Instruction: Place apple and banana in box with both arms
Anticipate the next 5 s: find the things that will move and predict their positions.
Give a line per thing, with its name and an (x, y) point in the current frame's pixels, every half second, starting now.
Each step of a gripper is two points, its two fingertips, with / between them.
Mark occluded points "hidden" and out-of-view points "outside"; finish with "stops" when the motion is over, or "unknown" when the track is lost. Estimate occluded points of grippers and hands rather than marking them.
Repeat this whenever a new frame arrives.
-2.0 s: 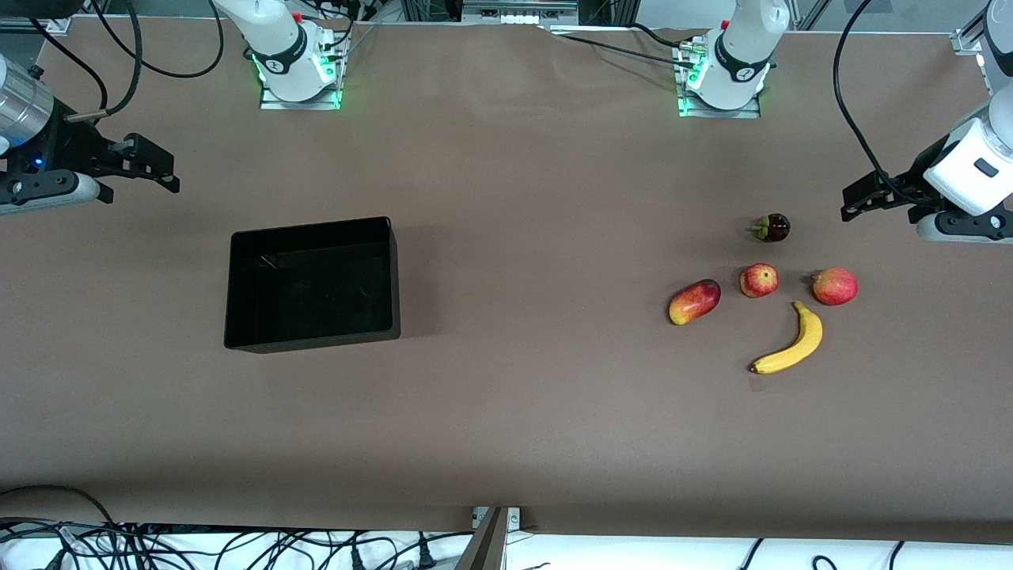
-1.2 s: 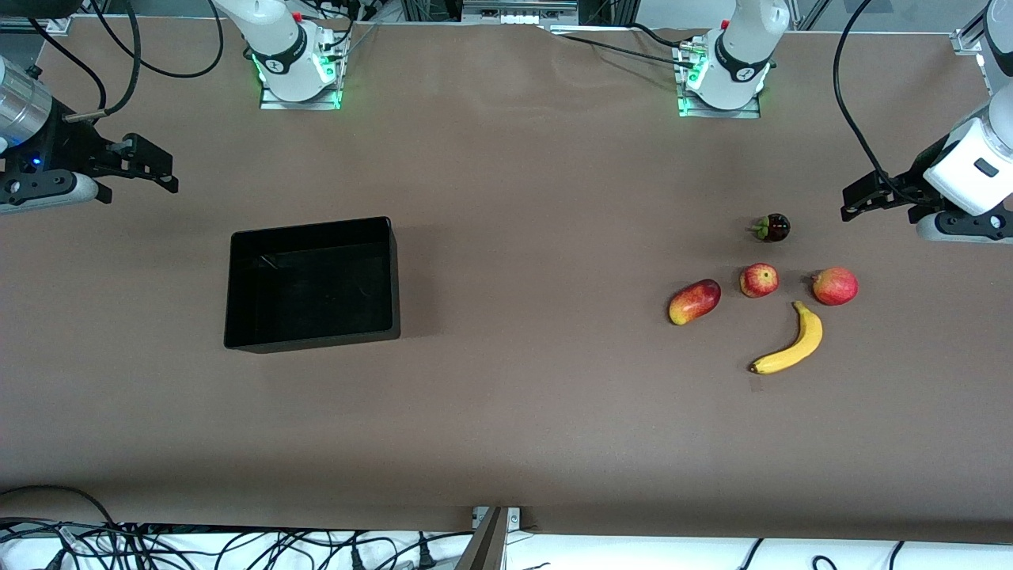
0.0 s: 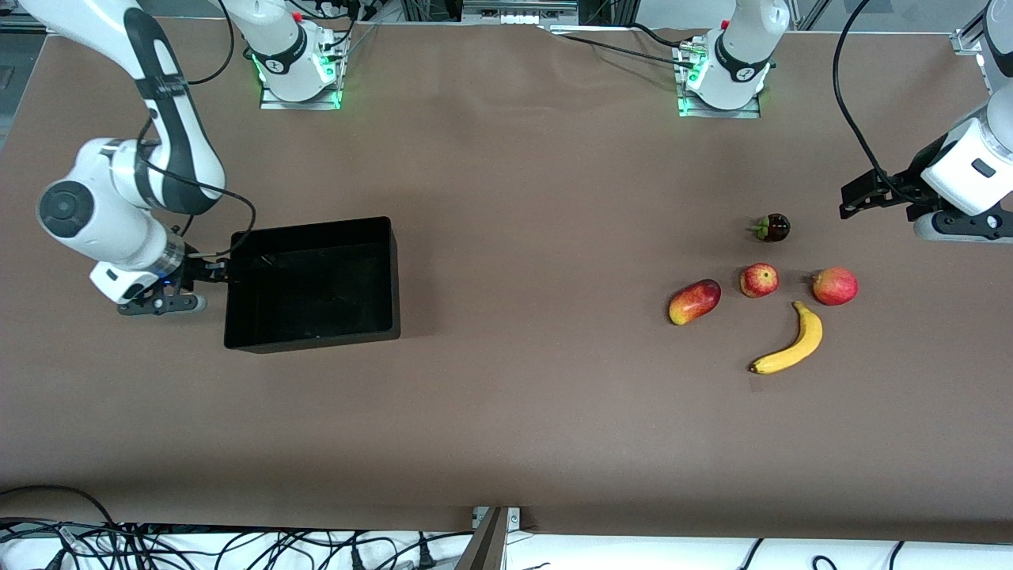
black box: (312, 285) (312, 285) (308, 290) (328, 293) (424, 292) (531, 282) (575, 270) stops
robot's left gripper: (843, 214)/(905, 216) (832, 204)/(894, 208) (831, 203)/(892, 207) (825, 201)/(888, 206) (825, 201)/(888, 206) (825, 201)/(887, 206) (825, 201)/(887, 206) (823, 197)/(885, 202) (809, 192)/(865, 196) (757, 277)/(804, 281) (746, 276)/(790, 282)
robot's right gripper: (190, 286)/(236, 283) (218, 283)/(242, 281) (233, 283)/(235, 283) (246, 287)/(248, 287) (342, 280)/(345, 280) (457, 265)/(459, 265) (497, 255)/(499, 255) (493, 254)/(512, 254) (390, 275)/(441, 277) (213, 229)/(270, 227) (82, 193)/(142, 187)

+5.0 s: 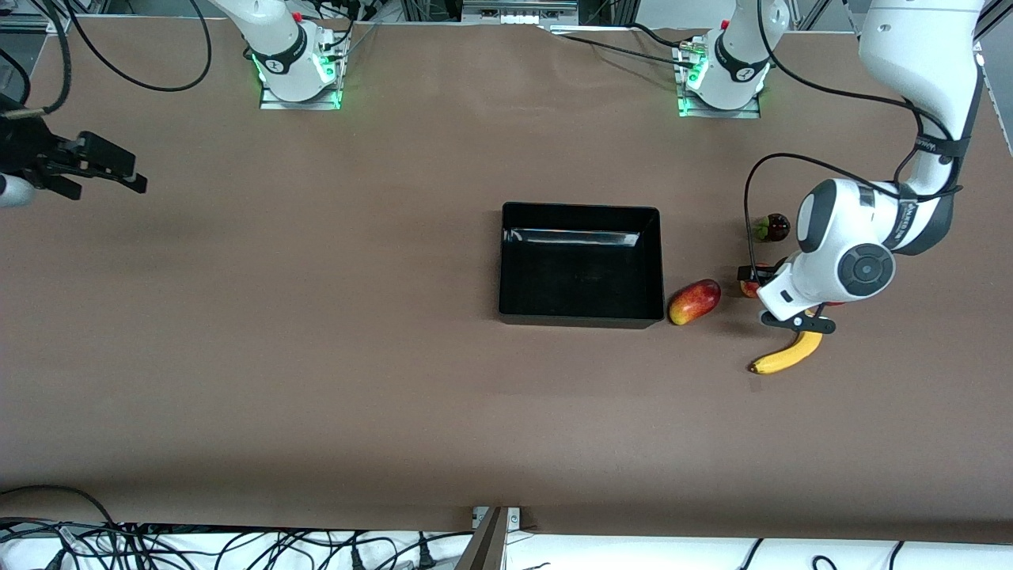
red apple: (760, 280) (760, 280) (757, 254) (671, 226) hidden hidden (627, 241) stops
robot's left gripper: (746, 276)/(790, 282) (741, 273)/(773, 278) (740, 251)/(774, 259) (616, 223)/(649, 224) (592, 234)/(622, 230) (599, 237)/(634, 231) (654, 263)/(701, 254) (744, 296)/(791, 312) (774, 332)/(807, 365) (778, 338)/(799, 364) (782, 340)/(790, 353)

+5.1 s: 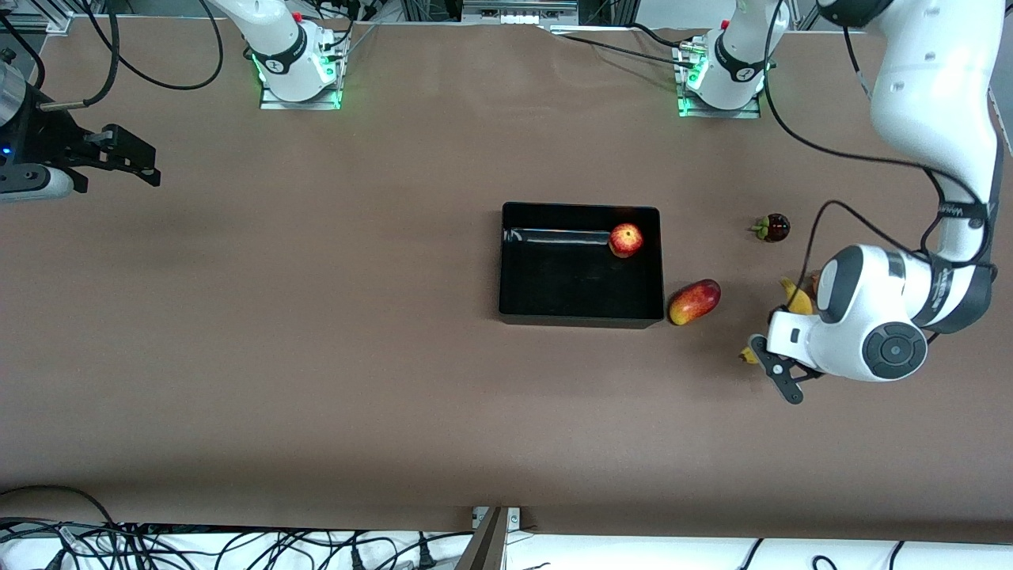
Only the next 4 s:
yellow banana: (785, 326) (693, 294) (601, 262) (557, 250) (555, 254) stops
robot's left gripper: (773, 331)/(783, 345) (674, 283)/(687, 295) (570, 249)/(586, 255) (558, 269)/(573, 272) (547, 264)/(576, 268) (624, 266)/(676, 266) (774, 236)/(836, 237) (860, 218)/(926, 216) (835, 210)/(898, 211)

